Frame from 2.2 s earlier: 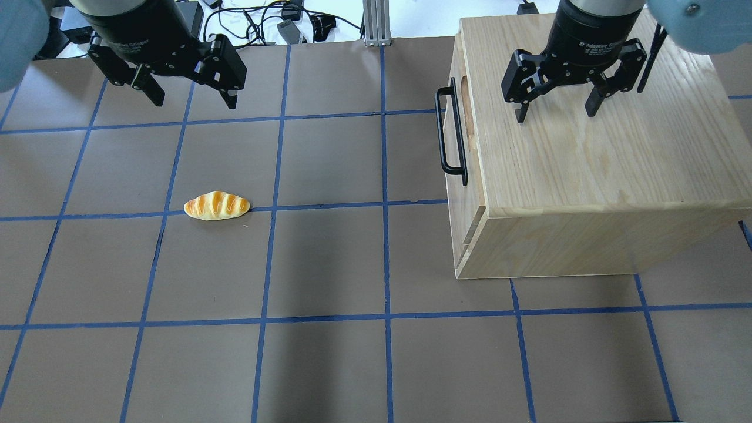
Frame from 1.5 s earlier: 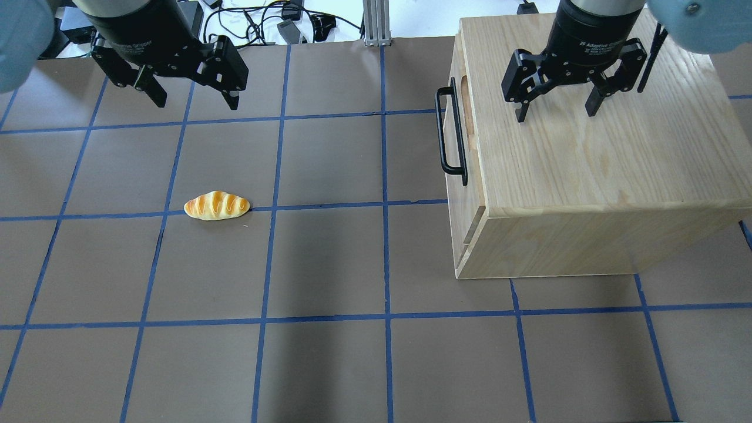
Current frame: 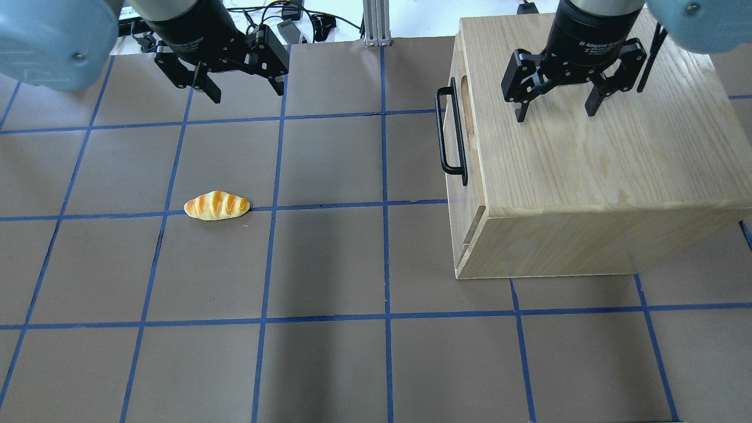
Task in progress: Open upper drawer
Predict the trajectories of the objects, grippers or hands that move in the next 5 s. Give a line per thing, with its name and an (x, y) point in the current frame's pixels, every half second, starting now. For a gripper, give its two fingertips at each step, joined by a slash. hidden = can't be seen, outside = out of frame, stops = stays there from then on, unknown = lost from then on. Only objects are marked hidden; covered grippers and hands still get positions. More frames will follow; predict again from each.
wooden upper drawer with black handle: (571, 134) (571, 134) (571, 134) (571, 134) (571, 134) (571, 134) (571, 134) (571, 134) (569, 134) (562, 134) (551, 135)
robot's left gripper: (224, 98)/(281, 90) (294, 99)/(346, 85) (348, 114)/(398, 100) (381, 127)/(432, 113) (392, 134)/(442, 121) (394, 137)/(444, 124) (395, 138)/(445, 125) (395, 139)/(444, 127) (393, 138)/(442, 128) (386, 136)/(435, 128) (377, 133)/(426, 127)

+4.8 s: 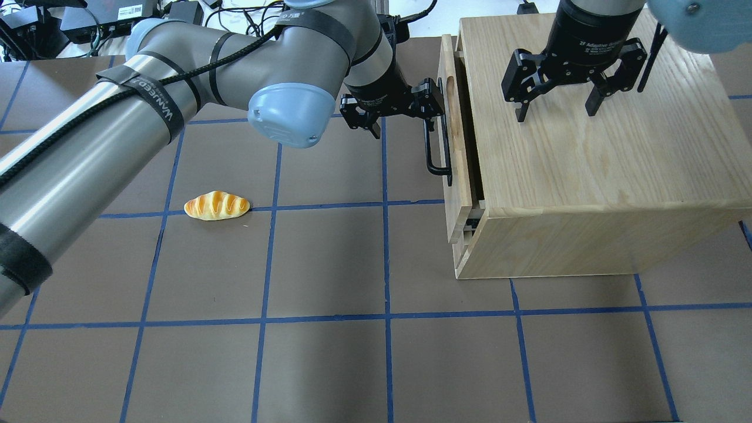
wooden upper drawer with black handle: (556, 134) (543, 135) (521, 135) (505, 136) (492, 136) (484, 136) stops
robot's left gripper: (380, 134)/(429, 127) (368, 132)/(416, 126) (348, 133)/(396, 127) (330, 131)/(378, 124) (319, 136)/(367, 129) (305, 134)/(353, 128) (291, 133)/(339, 126) (192, 117)/(248, 114) (121, 104)/(191, 107) (130, 109)/(200, 112) (139, 107)/(208, 108)

